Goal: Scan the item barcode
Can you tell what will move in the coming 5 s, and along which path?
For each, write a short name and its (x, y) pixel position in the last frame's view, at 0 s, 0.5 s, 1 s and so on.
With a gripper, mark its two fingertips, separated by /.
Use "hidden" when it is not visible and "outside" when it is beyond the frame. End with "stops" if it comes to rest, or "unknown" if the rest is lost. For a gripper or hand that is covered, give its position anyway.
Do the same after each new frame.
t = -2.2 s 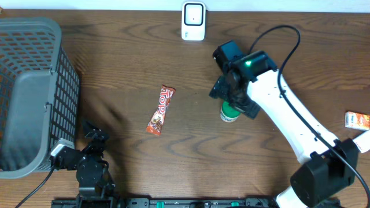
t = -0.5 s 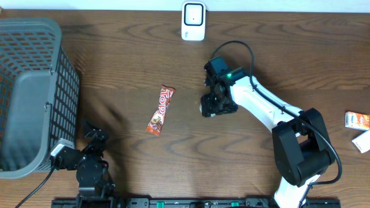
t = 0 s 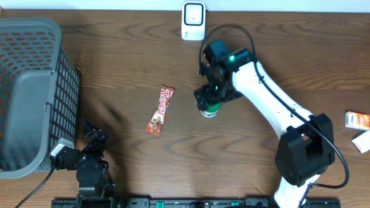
robot's right gripper: (200, 108)/(225, 99) (202, 95)/(227, 109) (204, 97)/(220, 115) (204, 102)/(216, 112) (198, 108)/(223, 109) (197, 101)/(224, 106) (199, 107)/(225, 112) (195, 111)/(219, 113) (201, 111)/(217, 112) (198, 105)/(216, 107) (203, 104)/(219, 111)

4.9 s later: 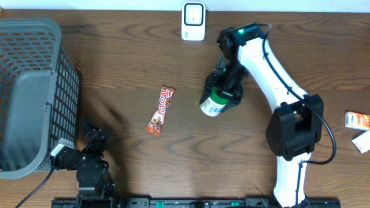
white jar with green lid: (215, 102) (211, 102) (198, 60) (198, 29) (199, 13) (202, 12) (214, 23) (271, 39) (302, 66) (332, 94) (351, 112)
small orange box: (358, 121) (358, 121) (358, 121) (358, 121) (358, 121) (358, 121) (358, 121) (359, 121) (361, 122) (363, 123) (365, 125)
robot's right gripper: (202, 104)/(219, 111) (198, 103)/(214, 111) (185, 59)/(199, 64) (188, 18)/(203, 20) (190, 9)/(205, 11) (195, 3)/(210, 4) (200, 25)/(216, 25) (272, 41)/(291, 48) (322, 77)/(337, 89) (333, 99)/(346, 113) (345, 105)/(358, 125)

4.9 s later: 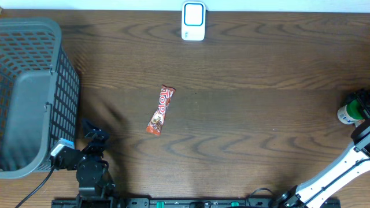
red candy bar: (161, 110) (161, 110) (161, 110) (161, 110) (161, 110) (162, 110) (165, 109) (172, 114) (166, 92) (148, 95) (138, 107)
robot's right gripper: (346, 106)/(359, 126) (351, 96)/(363, 114) (354, 63)/(368, 82) (228, 46)/(256, 54) (171, 86)/(196, 87) (150, 101)/(175, 101) (167, 101)/(167, 101) (168, 104)/(168, 104) (160, 83)/(160, 82) (143, 83)/(143, 83) (135, 90)/(130, 69)

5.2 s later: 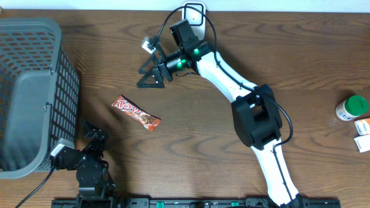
red candy bar: (136, 113) (136, 113) (136, 113) (136, 113) (136, 113) (136, 113) (136, 113) (136, 113) (136, 113) (137, 113) (147, 112)
robot's right gripper: (138, 84)/(140, 73) (147, 103)/(165, 104) (144, 117)/(164, 124) (142, 118)/(161, 131) (135, 122)/(154, 137) (139, 122)/(154, 137) (140, 121)/(153, 136) (138, 119)/(154, 137) (139, 119)/(158, 137) (140, 115)/(156, 129) (158, 112)/(158, 112)

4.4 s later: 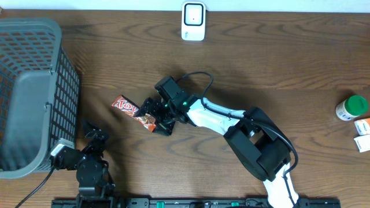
red candy bar: (135, 113) (145, 112) (155, 111) (162, 110) (162, 110) (162, 110) (162, 110) (161, 110) (156, 113) (158, 118) (179, 118)
robot's right gripper: (139, 117)/(156, 131) (154, 112)/(158, 114) (188, 114)/(188, 114) (196, 103)/(219, 109) (179, 126)/(199, 116) (177, 133)/(191, 115) (173, 129)/(184, 108) (168, 129)/(179, 112) (172, 119)/(172, 119) (177, 127)/(177, 127) (182, 124)/(202, 125)

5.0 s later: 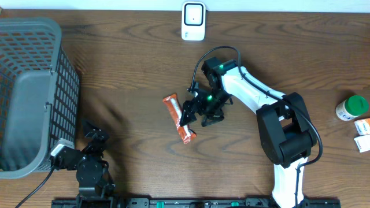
red candy bar: (179, 118) (179, 118) (178, 118) (177, 118) (168, 121) (168, 121) (167, 122) (169, 121) (172, 119) stops
robot's right gripper: (182, 124)/(202, 125) (201, 117)/(201, 117) (184, 103)/(184, 103) (177, 109)/(177, 109) (174, 114)/(174, 114) (172, 107)/(172, 107) (167, 124)/(167, 124) (174, 136)/(174, 136) (179, 130)/(188, 124) (169, 126)/(194, 117) (182, 120)/(207, 128)

